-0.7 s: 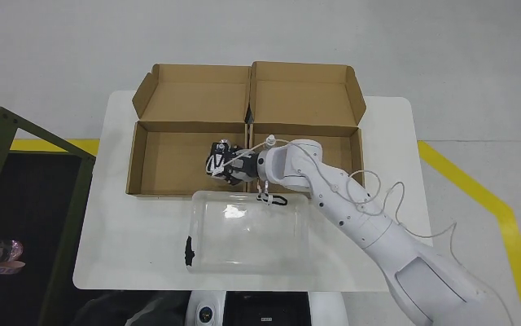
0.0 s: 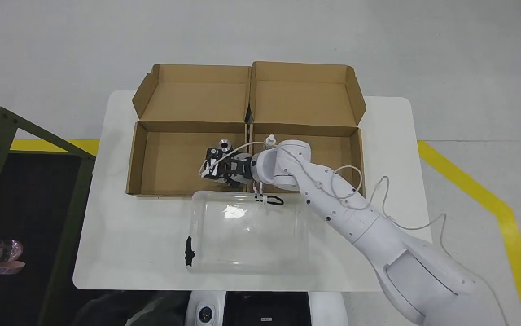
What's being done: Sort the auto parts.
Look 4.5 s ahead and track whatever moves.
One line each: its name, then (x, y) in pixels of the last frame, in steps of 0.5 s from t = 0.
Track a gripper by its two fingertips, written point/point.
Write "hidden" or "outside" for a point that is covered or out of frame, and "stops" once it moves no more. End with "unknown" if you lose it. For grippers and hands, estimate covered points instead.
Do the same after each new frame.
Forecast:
robot's right gripper: (216, 180)/(219, 159) (217, 180)/(220, 157) (208, 179)/(212, 146) (205, 181)/(212, 137) (231, 182)/(250, 123) (278, 179)/(314, 127) (317, 184)/(363, 145) (342, 185)/(393, 154) stops

